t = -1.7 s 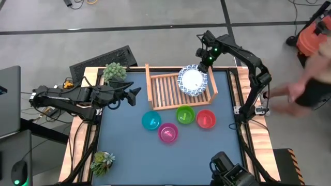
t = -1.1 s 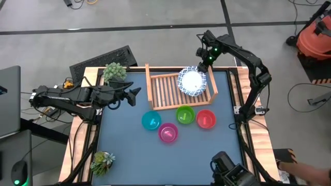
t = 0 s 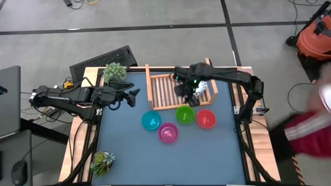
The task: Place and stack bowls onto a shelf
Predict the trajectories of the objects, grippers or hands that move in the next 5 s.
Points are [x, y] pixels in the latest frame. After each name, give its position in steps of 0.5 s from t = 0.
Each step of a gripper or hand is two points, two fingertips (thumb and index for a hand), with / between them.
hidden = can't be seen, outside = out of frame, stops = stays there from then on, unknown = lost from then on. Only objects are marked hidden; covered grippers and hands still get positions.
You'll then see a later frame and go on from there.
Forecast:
green bowl: [185, 115] [185, 115] [185, 115] [185, 115] [181, 108] [173, 97] [165, 89] stops
robot's right gripper: [184, 103]/[182, 97] [181, 109]/[179, 104] [181, 109]/[179, 103] [183, 110]/[182, 105] [183, 107]/[183, 107] [174, 96]/[174, 96] [164, 81]/[164, 80] [164, 81]/[164, 81] [164, 82]/[165, 81] [170, 82]/[172, 77] [191, 102]/[193, 97]

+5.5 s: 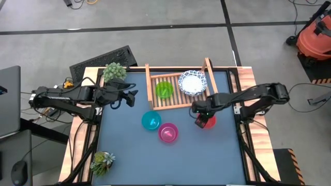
red bowl: [206, 119] [206, 119] [205, 121] [203, 124] [202, 123] [201, 123] [200, 122] [178, 88] [164, 85] stops
robot's right gripper: [201, 120]/[204, 116] [200, 124]/[203, 120] [202, 127]/[204, 123] [202, 128]/[203, 126] [201, 134]/[202, 128] [202, 137]/[203, 130] [198, 131]/[198, 130] [177, 94]/[177, 93] [166, 95]/[166, 94] [166, 93]/[166, 93] [166, 93]/[166, 91]

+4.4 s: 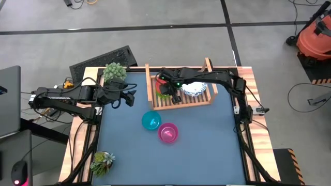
teal bowl: [151, 120] [151, 120] [151, 120] [151, 120] [151, 120] [151, 120] [151, 120] [151, 120] [152, 120] [153, 117] [157, 102]
robot's right gripper: [166, 94]/[166, 93] [166, 93]/[166, 92] [166, 92]/[166, 91] [167, 92]/[166, 87] [163, 88]/[163, 87] [163, 91]/[163, 89] [162, 107]/[161, 106] [162, 121]/[160, 120] [163, 123]/[159, 120] [160, 119]/[160, 119] [167, 114]/[167, 114]

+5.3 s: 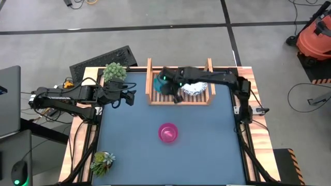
magenta bowl: [168, 133] [168, 133] [168, 133] [168, 133] [168, 133] [168, 132] [168, 132] [169, 128] [168, 110] [167, 82] [168, 80]
robot's right gripper: [166, 93]/[166, 93] [167, 92]/[167, 92] [168, 92]/[167, 89] [172, 103]/[171, 98] [171, 124]/[172, 119] [169, 127]/[170, 121] [170, 126]/[171, 120] [171, 123]/[171, 123] [168, 103]/[168, 103] [170, 74]/[171, 74] [169, 72]/[169, 72]

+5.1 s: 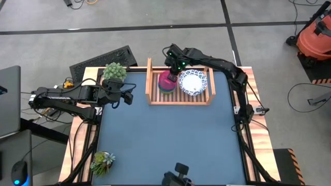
robot's left gripper: [125, 85]/[133, 89] [125, 85]/[133, 89] [125, 85]/[133, 89] [128, 86]/[135, 91] [128, 80]/[135, 86] [122, 77]/[127, 85] [113, 81]/[115, 89] [122, 93]/[122, 101] [124, 99]/[124, 106] [128, 103]/[128, 109] [129, 104]/[129, 111]
robot's right gripper: [170, 73]/[170, 73] [170, 75]/[170, 75] [169, 77]/[170, 76] [167, 71]/[167, 70] [183, 69]/[183, 67] [202, 81]/[202, 80] [214, 90]/[214, 88] [231, 95]/[231, 94] [214, 107]/[214, 105] [208, 109]/[208, 107] [207, 109]/[207, 108]

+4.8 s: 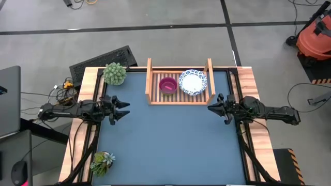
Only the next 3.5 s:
human hand: outside outside outside [7, 171]/[20, 167] [11, 168]/[24, 164] [12, 165]/[25, 162] stops

